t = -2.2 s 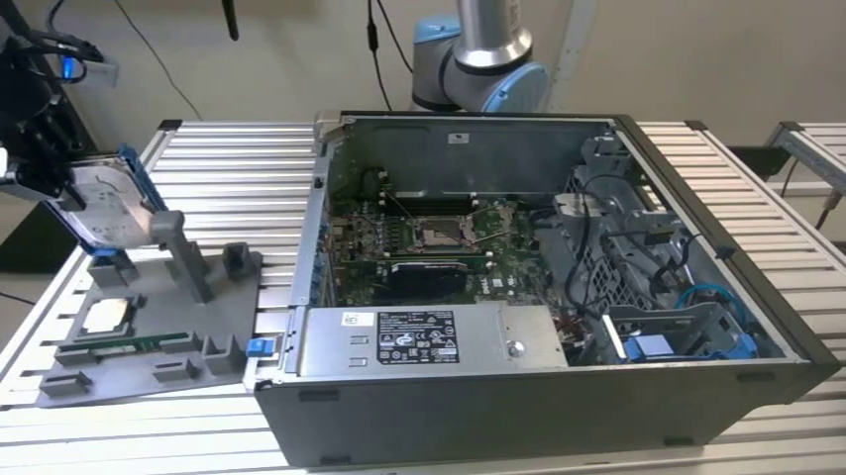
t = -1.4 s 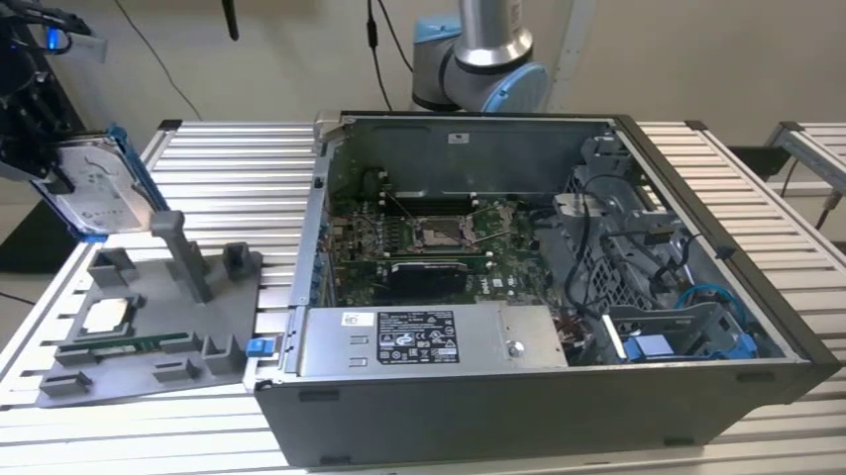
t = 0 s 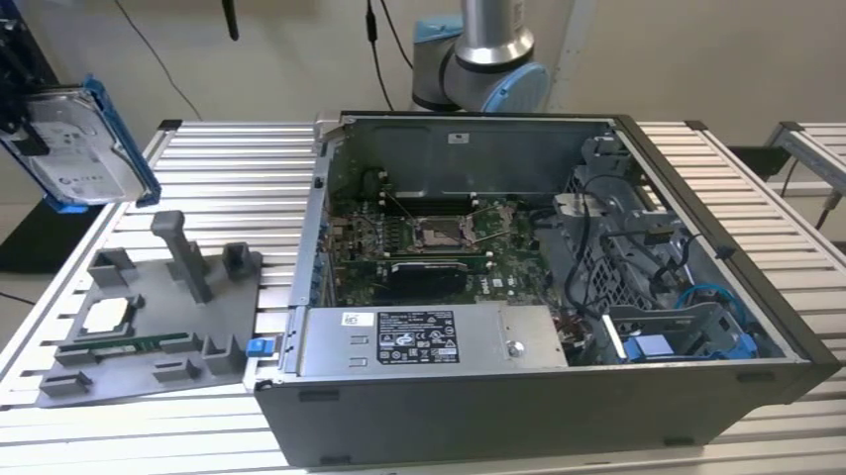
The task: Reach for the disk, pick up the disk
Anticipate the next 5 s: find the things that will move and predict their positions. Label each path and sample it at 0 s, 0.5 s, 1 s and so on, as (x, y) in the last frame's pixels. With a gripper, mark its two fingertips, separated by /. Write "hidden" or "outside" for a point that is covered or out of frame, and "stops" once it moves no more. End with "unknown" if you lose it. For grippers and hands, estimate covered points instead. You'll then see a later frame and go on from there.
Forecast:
hard disk in blue caddy: (79, 146) (69, 129) (60, 110) (50, 90) (38, 66) (27, 47) (24, 40) (28, 40) (38, 39) (57, 38) (72, 38)
gripper: (56, 163)/(56, 163) (44, 145)/(44, 145) (31, 127)/(31, 127) (17, 105)/(17, 105) (1, 82)/(1, 82) outside outside outside outside (20, 52)/(20, 52) (40, 52)/(40, 52)

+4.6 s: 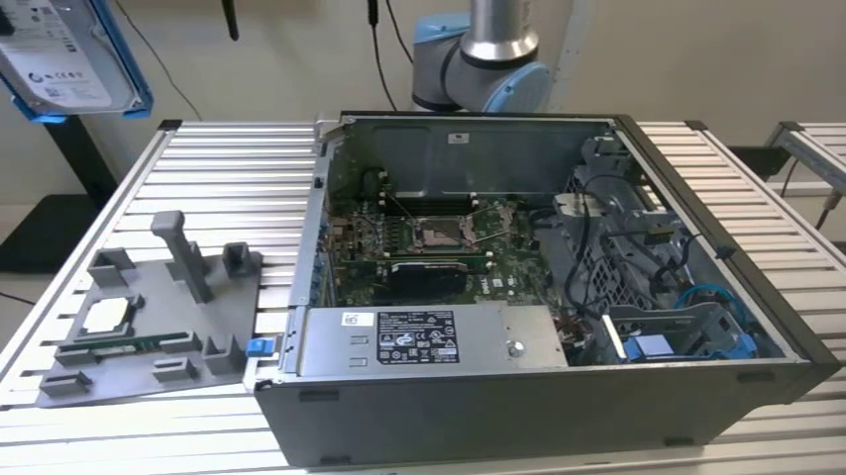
hard disk in blue caddy: (61, 38) (75, 38) (91, 38) (113, 38) (136, 38) (159, 38) (182, 38) (206, 38) (231, 38) (255, 38) (276, 39)
gripper: (24, 52)/(24, 52) (43, 52)/(43, 52) (53, 52)/(53, 52) (76, 52)/(76, 52) (103, 51)/(103, 51) (130, 51)/(130, 51) (157, 50)/(157, 50) (182, 50)/(182, 50) (208, 50)/(208, 50) (234, 49)/(234, 49) (256, 49)/(256, 49)

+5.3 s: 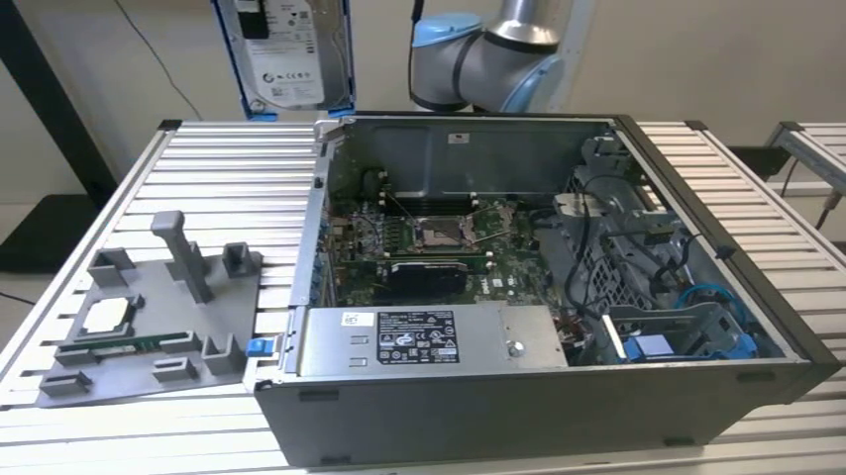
hard disk in blue caddy: (288, 40) (305, 40) (323, 40) (343, 40) (363, 40) (385, 40) (408, 41) (435, 41) (458, 41) (480, 41) (503, 42)
gripper: (268, 49)/(268, 49) (287, 49)/(287, 49) (305, 49)/(305, 49) (324, 48)/(324, 48) (345, 48)/(345, 48) (366, 48)/(366, 48) (388, 48)/(388, 48) (412, 47)/(412, 47) (435, 47)/(435, 47) (456, 47)/(456, 47) (478, 47)/(478, 47)

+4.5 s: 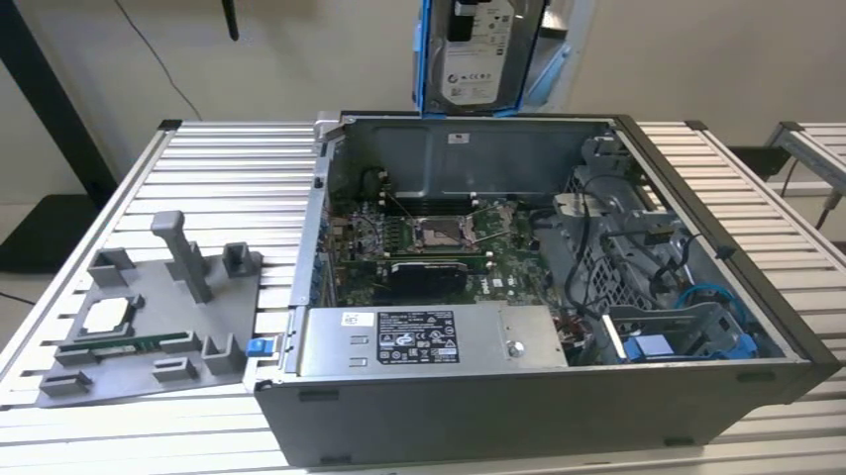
hard disk in blue caddy: (480, 41) (503, 42) (527, 42) (549, 43) (572, 44) (594, 44) (614, 46) (624, 50) (634, 56) (642, 64) (651, 71)
gripper: (456, 47)/(456, 47) (478, 47)/(478, 47) (501, 46)/(501, 46) (524, 46)/(524, 46) (547, 46)/(547, 46) (569, 46)/(569, 46) (590, 50)/(590, 50) (601, 56)/(601, 56) (607, 62)/(607, 62) (613, 71)/(613, 71) (619, 80)/(619, 80)

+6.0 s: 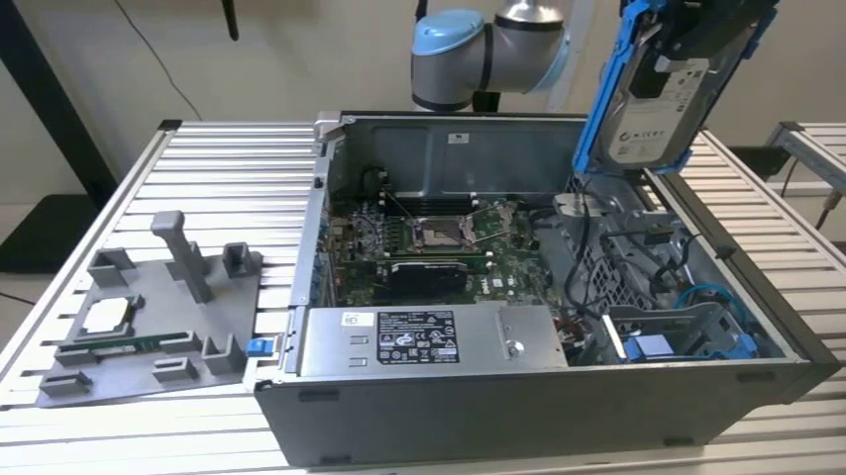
hard disk in blue caddy: (669, 87) (679, 98) (690, 108) (701, 121) (712, 139) (723, 157) (730, 177) (735, 198) (736, 214) (731, 223) (726, 235)
gripper: (634, 100)/(634, 100) (643, 111)/(643, 111) (652, 124)/(652, 124) (662, 137)/(662, 137) (672, 152)/(672, 152) (683, 169)/(683, 169) (692, 188)/(692, 188) (699, 208)/(699, 208) (701, 226)/(701, 226) (698, 233)/(698, 233) (694, 242)/(694, 242)

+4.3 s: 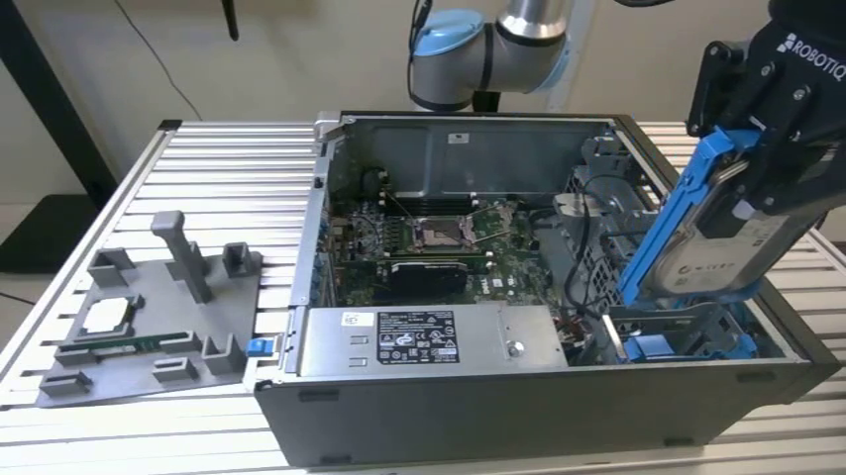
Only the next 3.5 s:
hard disk in blue caddy: (734, 219) (728, 230) (726, 240) (727, 248) (730, 252) stops
gripper: (700, 230)/(700, 230) (695, 238)/(695, 238) (694, 247)/(694, 247) (696, 254)/(696, 254) (698, 258)/(698, 258) stops

